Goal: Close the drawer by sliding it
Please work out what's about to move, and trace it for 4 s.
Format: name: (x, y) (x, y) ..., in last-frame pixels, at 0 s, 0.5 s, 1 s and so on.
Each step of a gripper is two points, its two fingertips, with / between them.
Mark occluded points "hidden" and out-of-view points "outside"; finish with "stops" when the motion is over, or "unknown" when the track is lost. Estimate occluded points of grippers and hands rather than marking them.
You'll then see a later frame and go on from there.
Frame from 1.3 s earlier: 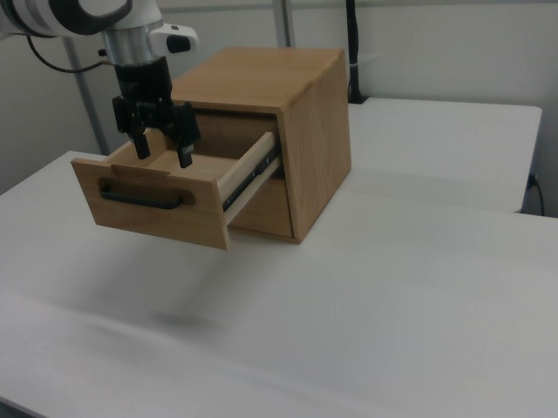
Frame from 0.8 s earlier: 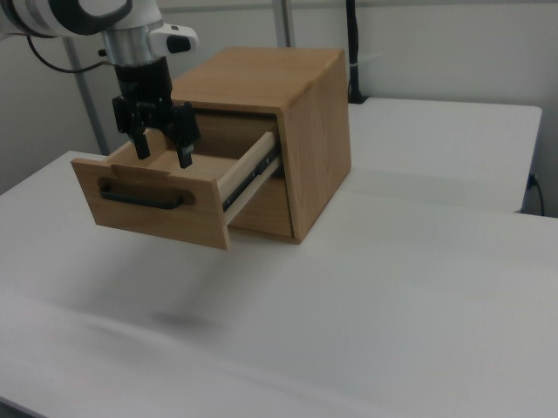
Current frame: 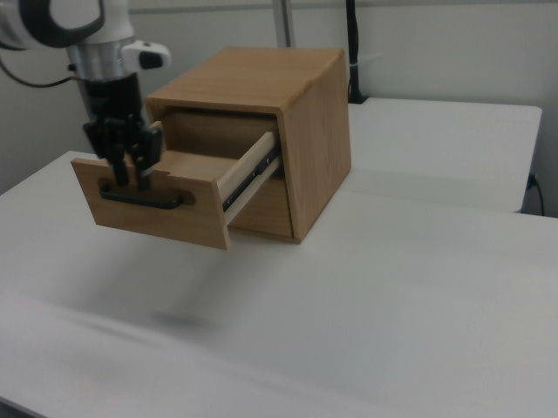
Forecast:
wooden drawer with black handle: (176, 186) (183, 181) (190, 176) (201, 166) (212, 152) (220, 144) stops
gripper: (147, 187)/(125, 183) (103, 215)/(103, 215) (133, 205)/(133, 205) (165, 159)/(165, 159) (187, 141)/(187, 141) (199, 131)/(199, 131) (204, 128)/(202, 128) (163, 157)/(140, 151) (158, 166)/(125, 157)

